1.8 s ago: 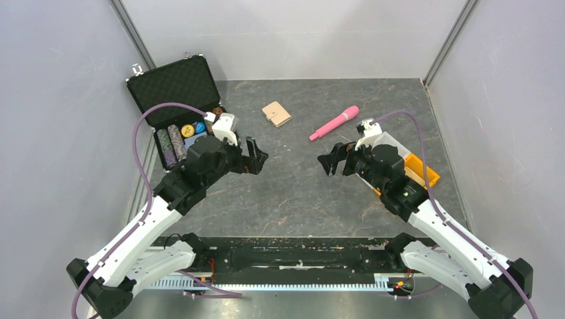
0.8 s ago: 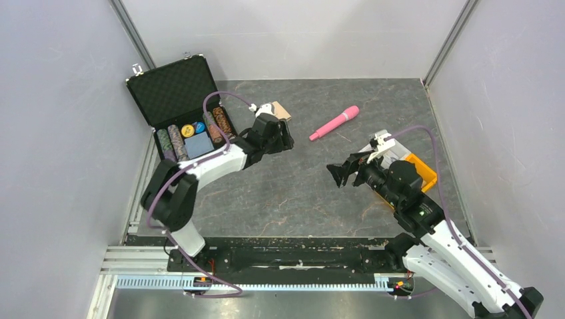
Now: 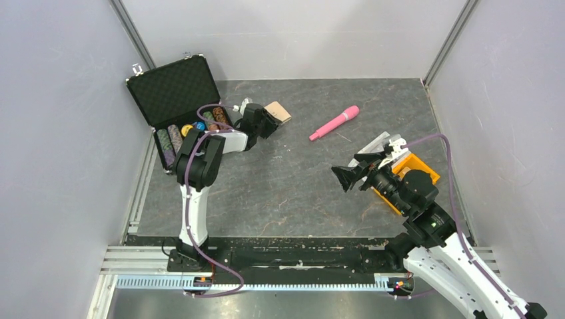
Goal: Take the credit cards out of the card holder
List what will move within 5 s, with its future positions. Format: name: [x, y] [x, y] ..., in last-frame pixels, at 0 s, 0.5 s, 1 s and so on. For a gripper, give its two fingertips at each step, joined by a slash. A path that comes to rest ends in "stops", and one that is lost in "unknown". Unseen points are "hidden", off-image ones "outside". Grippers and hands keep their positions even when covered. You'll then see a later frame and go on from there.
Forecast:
tan card holder: [276, 114] [276, 116] [278, 126] [286, 160] [287, 173] [287, 184] [287, 185] [288, 186] [290, 189] [293, 192] [293, 194]
robot's left gripper: [276, 127]/[281, 122] [276, 124]/[276, 124] [274, 133]/[274, 133] [284, 165]/[284, 165] [270, 200]/[280, 196] [264, 189]/[276, 185] [272, 190]/[280, 188] [278, 194]/[283, 193] [278, 195]/[284, 193] [283, 188]/[292, 186] [284, 194]/[292, 193]
robot's right gripper: [332, 166]/[352, 155] [331, 166]/[351, 155] [331, 165]/[352, 156] [330, 174]/[351, 166] [327, 185]/[344, 180] [313, 191]/[321, 190] [300, 188]/[311, 187] [293, 189]/[301, 188] [301, 193]/[301, 193] [303, 197]/[303, 197] [300, 200]/[300, 200]

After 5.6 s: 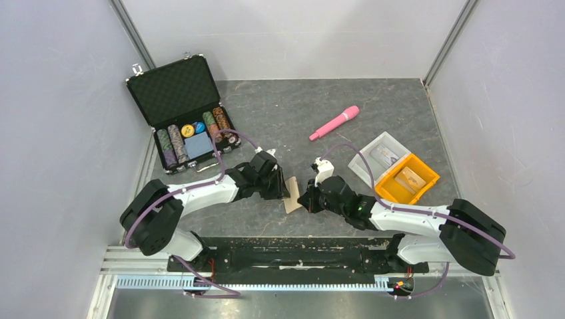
tan card holder: [292, 195] [294, 195] [296, 193] [297, 194] [298, 195] [300, 193] [302, 192] [304, 192] stops
robot's left gripper: [284, 196]/[289, 195] [285, 197]/[285, 197] [280, 196]/[289, 195] [284, 196]/[295, 196] [290, 197]/[294, 197] [286, 195]/[286, 195] [289, 193]/[301, 194] [290, 199]/[301, 200] [289, 197]/[300, 198] [293, 196]/[303, 196] [298, 195]/[305, 196]

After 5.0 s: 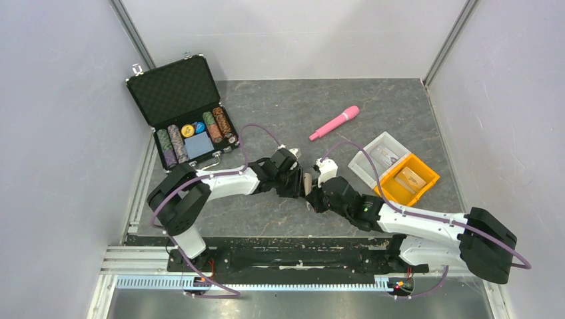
tan card holder: [307, 190] [306, 197] [305, 203] [305, 206] [303, 206] [301, 207] [300, 208] [302, 209] [305, 207] [308, 205] [310, 204]
robot's left gripper: [298, 195]/[305, 195] [291, 191]/[300, 191] [287, 200]/[296, 201] [291, 207]/[294, 207] [289, 206]/[296, 206] [296, 202]/[306, 202] [294, 205]/[301, 205] [299, 207]/[299, 207] [298, 207]/[298, 207] [290, 210]/[290, 210] [291, 209]/[291, 209]
robot's right gripper: [307, 197]/[307, 197] [308, 203]/[308, 203] [314, 205]/[322, 203] [307, 208]/[316, 205] [310, 204]/[310, 204] [308, 204]/[308, 204] [308, 206]/[308, 206] [310, 206]/[310, 206] [314, 202]/[314, 202] [319, 198]/[323, 197] [308, 198]/[326, 192]

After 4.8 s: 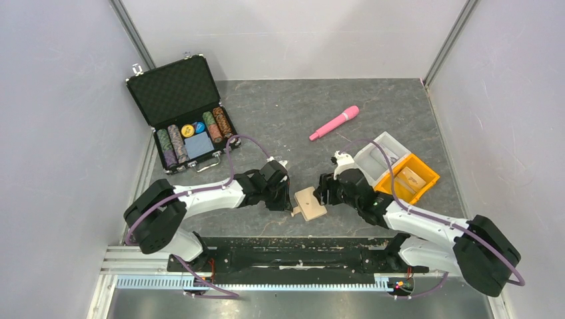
robot's right gripper: [314, 192]/[328, 189] [301, 205]/[321, 195] [301, 210]/[322, 199] [304, 204]/[324, 195] [315, 193]/[334, 187] [337, 197]/[350, 194] [322, 182]/[328, 180] [298, 202]/[310, 196] [297, 207]/[314, 198] [301, 209]/[317, 200] [304, 206]/[317, 199]

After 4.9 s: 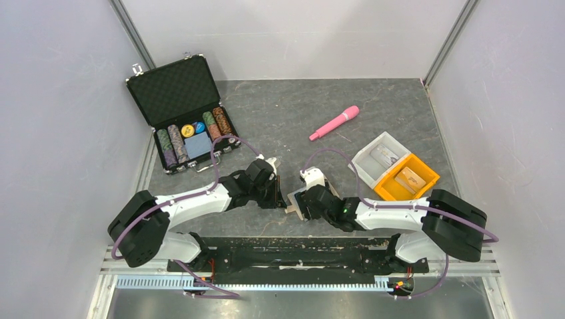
robot's left gripper: [286, 206]/[286, 206] [285, 206]/[285, 206] [285, 206]/[285, 206] [286, 207]/[286, 207] [287, 207]/[287, 207] [286, 205]/[286, 205] [286, 204]/[286, 204] [285, 204]/[285, 204] [285, 203]/[285, 203] [284, 203]/[284, 203] [270, 200]/[272, 200]
robot's right gripper: [302, 207]/[318, 199] [310, 202]/[323, 197] [320, 195]/[334, 191] [326, 190]/[340, 186] [316, 179]/[325, 176] [304, 195]/[317, 189] [298, 205]/[315, 195] [300, 203]/[317, 193] [304, 199]/[320, 190] [312, 191]/[324, 186] [322, 185]/[332, 181]

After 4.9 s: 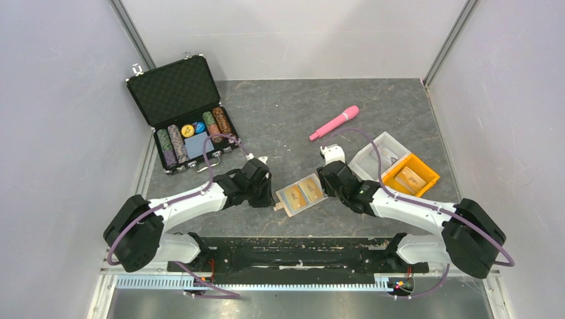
robot's left gripper: [274, 204]/[274, 204] [269, 191]/[278, 190] [282, 195]/[284, 195] [278, 204]/[280, 204] [279, 204]/[280, 203] stops
robot's right gripper: [325, 183]/[336, 179] [308, 185]/[314, 183] [303, 190]/[305, 189] [300, 196]/[302, 195] [299, 198]/[301, 197] [298, 200]/[299, 199] [298, 200]/[298, 200] [301, 201]/[301, 201] [300, 199]/[303, 199] stops

